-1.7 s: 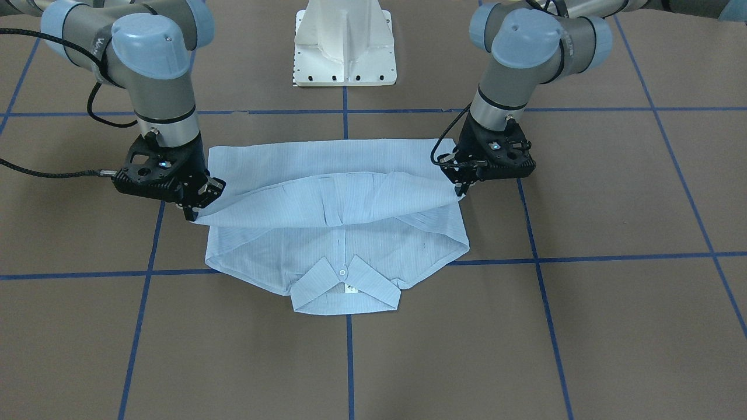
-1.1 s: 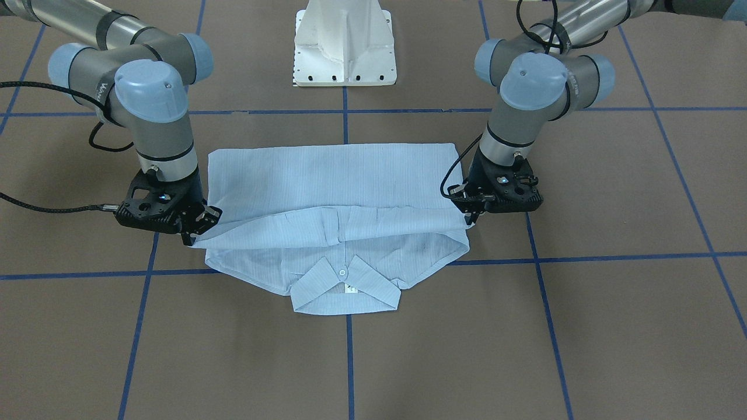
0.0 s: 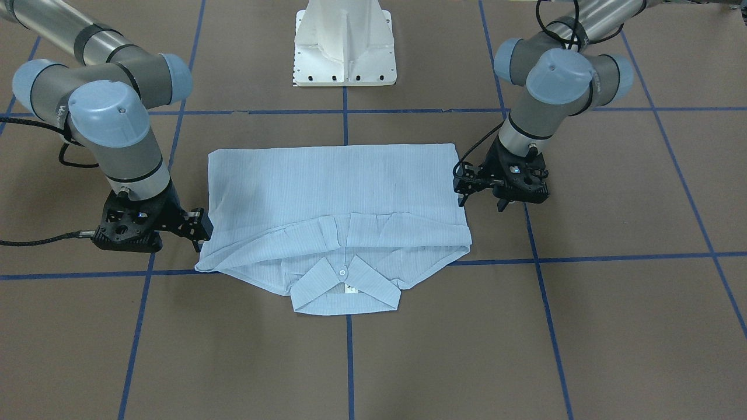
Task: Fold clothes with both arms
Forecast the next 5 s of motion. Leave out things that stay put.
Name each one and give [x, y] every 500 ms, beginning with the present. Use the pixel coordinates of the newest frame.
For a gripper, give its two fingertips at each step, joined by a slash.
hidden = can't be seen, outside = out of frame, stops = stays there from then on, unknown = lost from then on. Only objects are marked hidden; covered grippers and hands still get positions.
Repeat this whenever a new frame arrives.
light blue collared shirt: [338, 219] [338, 219] [338, 219] [338, 219] [351, 217] [382, 219] [410, 236] [424, 257] [439, 278] [444, 285] [444, 285]
robot's left gripper: [495, 209]/[462, 205] [472, 164]/[436, 159] [463, 157]/[431, 154] [450, 155]/[436, 154] [450, 150]/[450, 150] [511, 180]/[510, 180] [549, 272]/[549, 272] [568, 360]/[567, 360] [608, 349]/[563, 340] [610, 339]/[558, 329] [607, 337]/[555, 327]
robot's right gripper: [198, 248]/[149, 245] [199, 247]/[149, 244] [199, 247]/[150, 244] [200, 247]/[151, 244] [201, 246]/[152, 244] [206, 246]/[157, 243] [224, 243]/[176, 241] [260, 235]/[213, 232] [317, 248]/[274, 237] [345, 260]/[309, 244] [347, 261]/[318, 248]

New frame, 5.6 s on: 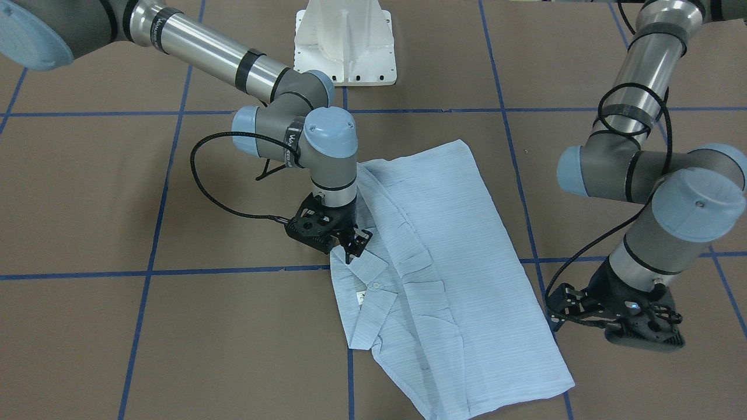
light blue collared shirt: [444, 285] [415, 273] [387, 262] [362, 252] [359, 251] stops
robot's left gripper: [607, 336]/[555, 326] [603, 332]/[551, 323] [590, 318]/[540, 309] [578, 307]/[530, 298] [579, 302]/[531, 292] [582, 298]/[534, 288] [585, 292]/[538, 283] stops
robot's right gripper: [348, 261]/[329, 253] [342, 252]/[341, 252] [304, 221]/[303, 221] [268, 199]/[267, 198] [268, 201]/[251, 197] [315, 175]/[274, 173] [334, 150]/[296, 156] [332, 153]/[297, 162] [331, 149]/[297, 158] [328, 147]/[295, 156] [324, 148]/[291, 156]

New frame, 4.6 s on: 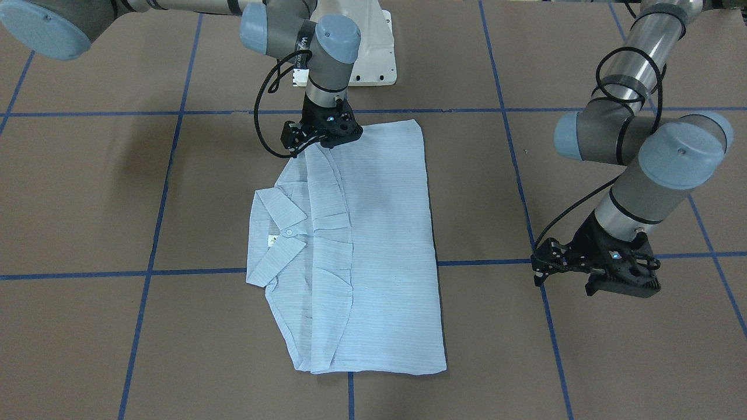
robot's right gripper: [328, 147]/[294, 156] [322, 148]/[289, 157] [296, 149]/[262, 158] [259, 147]/[224, 157] [290, 154]/[253, 165] [316, 169]/[281, 181] [311, 169]/[276, 180] [303, 171]/[267, 181] [258, 182]/[220, 192] [241, 179]/[201, 189] [300, 195]/[260, 204]

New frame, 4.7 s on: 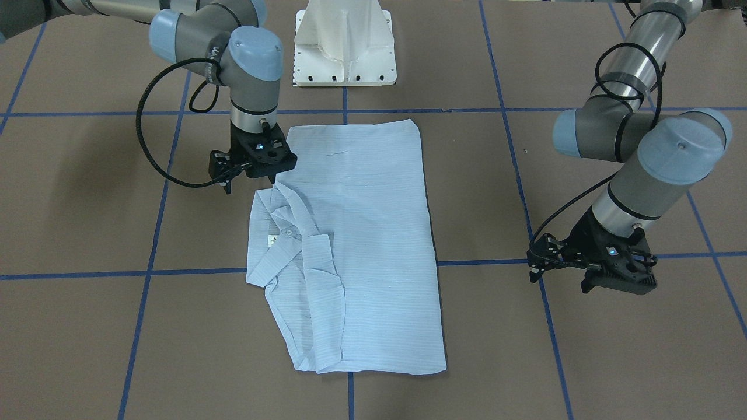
robot's left gripper: [581, 289]/[534, 279] [581, 289]/[534, 279] [580, 288]/[534, 278] [579, 288]/[533, 278] [568, 284]/[522, 274] stops
robot's right gripper: [270, 183]/[230, 193] [308, 200]/[269, 210] [308, 202]/[270, 212] [289, 211]/[251, 221] [243, 217]/[200, 226] [231, 207]/[185, 216] [300, 220]/[256, 228] [323, 230]/[283, 239] [321, 240]/[282, 250] [316, 250]/[277, 259] [297, 259]/[257, 268]

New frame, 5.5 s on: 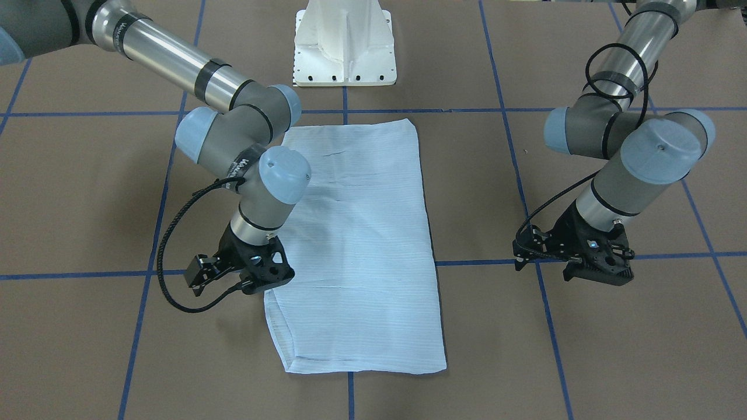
robot's left gripper: [563, 277]/[518, 267] [561, 276]/[517, 266] [536, 251]/[493, 241] [498, 200]/[459, 188] [476, 159]/[439, 148] [456, 145]/[421, 135] [449, 142]/[413, 135] [434, 135]/[400, 130] [427, 141]/[398, 138] [418, 145]/[397, 142] [417, 144]/[397, 142]
robot's right gripper: [240, 281]/[198, 292] [215, 290]/[166, 305] [228, 241]/[177, 252] [226, 197]/[180, 201] [230, 182]/[188, 184] [231, 180]/[190, 180] [230, 180]/[189, 180] [230, 179]/[189, 180] [232, 179]/[191, 179] stops

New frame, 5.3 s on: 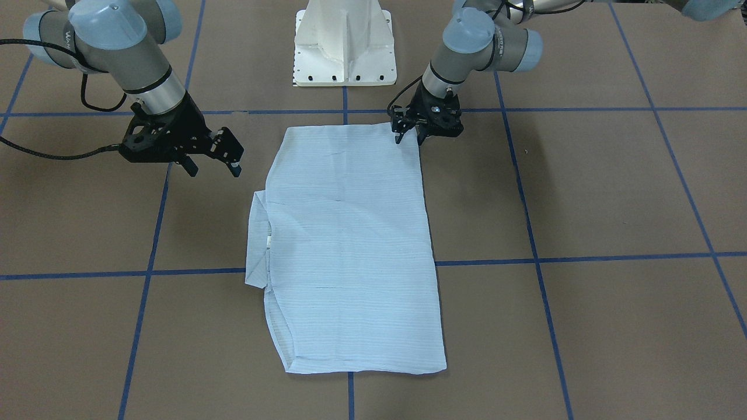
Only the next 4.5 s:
robot's left gripper: [418, 144]/[398, 142] [417, 143]/[398, 141] [413, 138]/[397, 136] [404, 136]/[403, 136] stops
robot's right gripper: [237, 175]/[197, 174] [241, 169]/[202, 168] [244, 164]/[206, 161] [267, 148]/[234, 139] [298, 129]/[274, 114] [315, 131]/[293, 114] [319, 138]/[298, 121] [320, 141]/[299, 124] [320, 142]/[300, 125] [318, 141]/[308, 133]

